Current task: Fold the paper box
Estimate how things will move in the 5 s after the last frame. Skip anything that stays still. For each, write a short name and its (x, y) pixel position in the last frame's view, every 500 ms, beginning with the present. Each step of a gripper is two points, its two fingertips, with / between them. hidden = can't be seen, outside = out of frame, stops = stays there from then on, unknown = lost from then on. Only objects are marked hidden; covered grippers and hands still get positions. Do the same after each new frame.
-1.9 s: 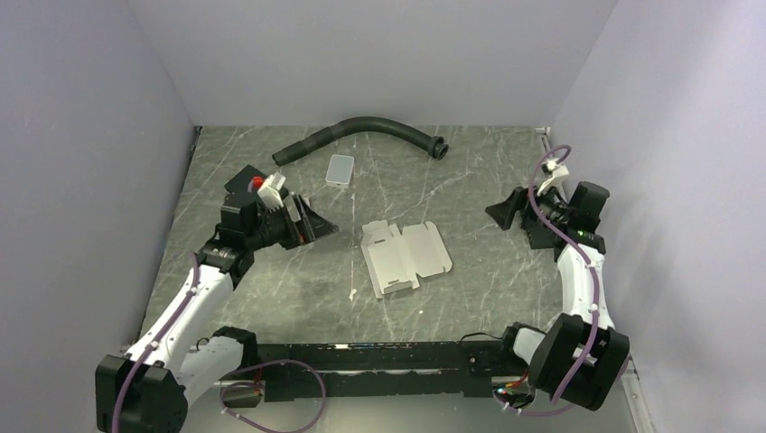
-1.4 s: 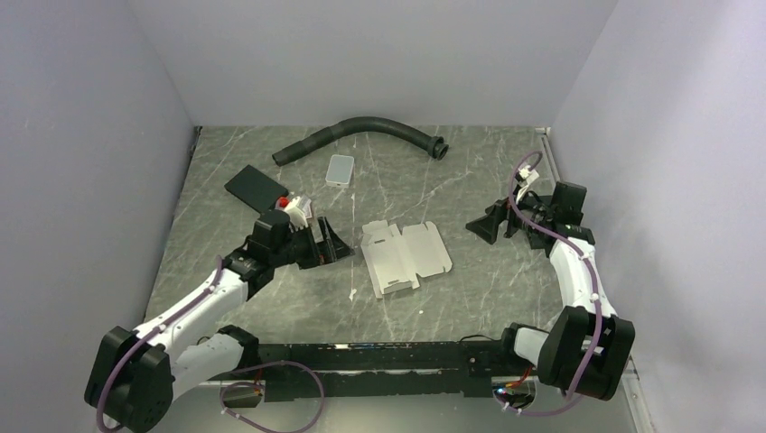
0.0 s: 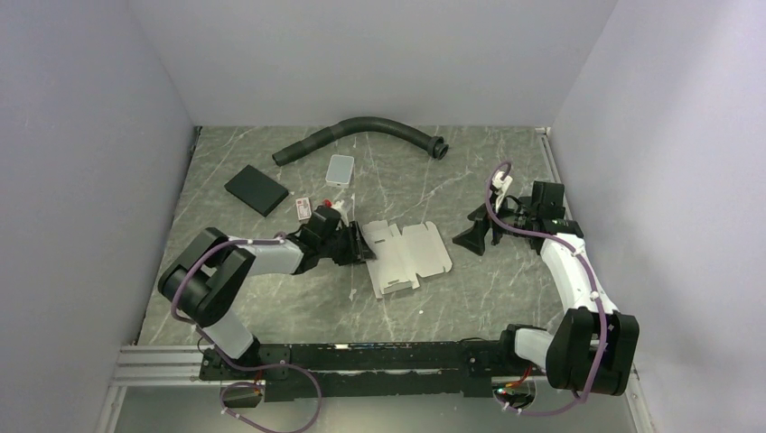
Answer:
flat grey paper box: (405, 257) (408, 257) (396, 237) (401, 238) (404, 246) (407, 253) (408, 251) stops
robot's left gripper: (365, 258)/(374, 256) (371, 254)/(371, 254) (359, 233)/(359, 233) (360, 232)/(360, 232) (368, 240)/(368, 240) (370, 242)/(370, 242) (369, 238)/(369, 238) (364, 235)/(373, 245) (337, 211)/(356, 221) (345, 222)/(354, 225) (360, 232)/(368, 238)
robot's right gripper: (453, 239)/(468, 217) (450, 240)/(463, 218) (438, 236)/(450, 218) (438, 238)/(450, 217) (434, 250)/(436, 218) (429, 257)/(427, 233) (426, 248)/(426, 244) stops

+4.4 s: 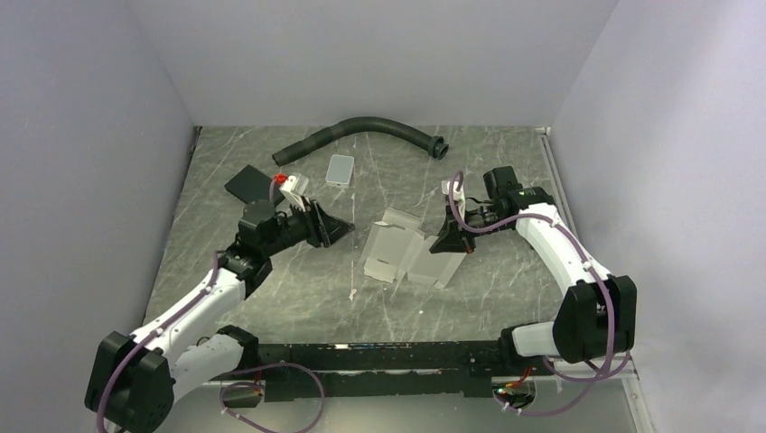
robot's left gripper: (344, 222)/(353, 225) (358, 230)/(366, 236) (361, 237)/(371, 244) (367, 234)/(374, 239) (380, 240)/(380, 240) (381, 244)/(381, 244) (380, 244)/(383, 246) (356, 228)/(372, 235) (337, 222)/(354, 226) (357, 197)/(372, 215) (382, 198)/(391, 225)

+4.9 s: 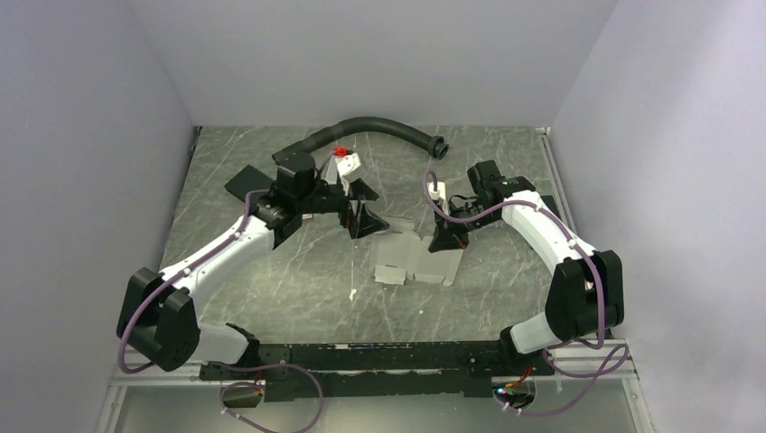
flat grey paper box: (415, 252) (415, 254) (394, 248) (398, 222) (403, 196) (399, 185) (403, 188) (409, 211) (409, 229) (408, 232) (400, 232)
robot's left gripper: (378, 198)/(388, 224) (403, 220)/(405, 229) (375, 226)/(375, 226) (352, 203)/(352, 203) (371, 198)/(371, 198) (367, 191)/(367, 191) (362, 193)/(372, 196) (317, 179)/(349, 195) (365, 183)/(385, 198) (391, 199)/(405, 209) (400, 211)/(400, 211)
robot's right gripper: (430, 249)/(430, 248) (430, 250)/(430, 250) (437, 243)/(442, 222) (430, 239)/(437, 226) (416, 223)/(425, 215) (420, 218)/(424, 217) (428, 209)/(428, 209) (451, 209)/(451, 208) (454, 218)/(455, 218) stops

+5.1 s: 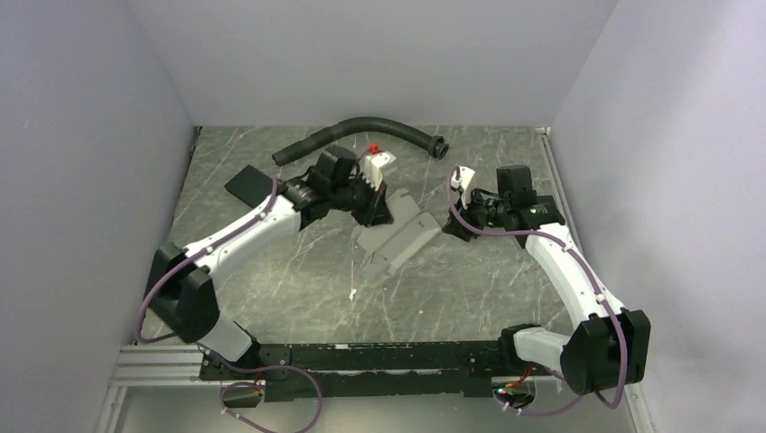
flat grey paper box: (397, 232) (385, 237) (385, 237) (387, 237) (387, 238) (386, 238) (386, 238) (383, 235) stops
robot's left gripper: (392, 220)/(392, 220) (372, 227)/(372, 227) (365, 219)/(365, 219) (373, 226)/(373, 226) (376, 230)/(376, 230) (377, 229)/(377, 229) (377, 226)/(377, 226) (376, 222)/(376, 222) (374, 220)/(374, 220) stops
robot's right gripper: (443, 229)/(448, 219) (435, 227)/(445, 210) (428, 228)/(435, 211) (437, 219)/(437, 184) (421, 225)/(417, 191) (417, 227)/(412, 200) (414, 223)/(412, 207) (408, 214)/(408, 209) (401, 208)/(401, 206) (395, 211)/(397, 204) (418, 200)/(425, 173)

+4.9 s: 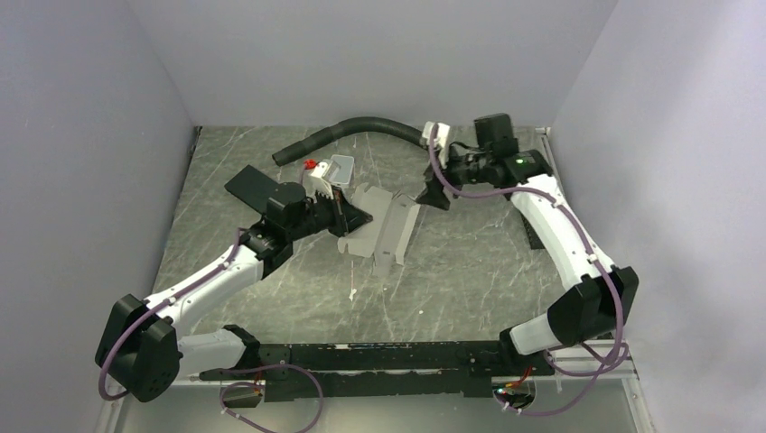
flat grey paper box: (378, 230) (382, 236) (382, 236) (383, 236) (382, 238) (385, 236) (381, 237) (372, 236) (379, 238) (381, 242) (384, 251)
robot's left gripper: (371, 216)/(371, 216) (374, 225)/(374, 225) (374, 225)/(374, 225) (374, 225)/(374, 225) (371, 225)/(371, 225) (369, 221)/(369, 221) (367, 219)/(367, 219) (370, 221)/(370, 221) (368, 227)/(368, 227) (369, 234)/(369, 234) (370, 242)/(370, 242)
robot's right gripper: (415, 202)/(422, 177) (409, 211)/(408, 185) (404, 212)/(404, 197) (406, 210)/(406, 202) (403, 210)/(403, 210) (394, 206)/(394, 206) (389, 209)/(389, 209) (382, 228)/(385, 222) (394, 232)/(394, 217) (420, 209)/(421, 190) (409, 226)/(405, 207)

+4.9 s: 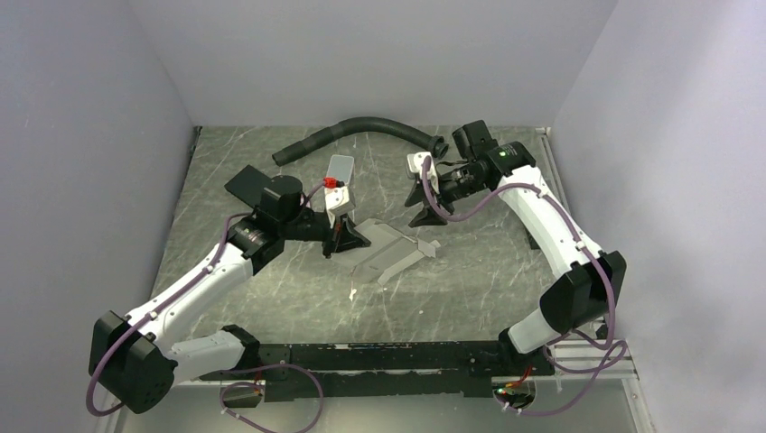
flat grey paper box: (384, 251) (385, 252) (380, 250) (377, 249) (381, 250) (382, 249) (381, 248) (380, 247) (383, 247) (370, 241) (373, 239)
robot's left gripper: (370, 242)/(370, 242) (370, 243)/(370, 243) (369, 241)/(369, 241) (369, 241)/(369, 241) (370, 240)/(370, 240) (370, 239)/(370, 239) (370, 238)/(370, 238) (370, 238)/(370, 238) (369, 237)/(369, 237) (356, 229)/(356, 229) (358, 226)/(358, 226)
robot's right gripper: (410, 225)/(406, 206) (405, 238)/(399, 221) (404, 241)/(399, 228) (398, 243)/(395, 236) (398, 242)/(397, 239) (397, 242)/(394, 235) (397, 242)/(393, 232) (398, 244)/(392, 227) (424, 223)/(421, 192) (457, 204)/(460, 201) (438, 201)/(442, 199)

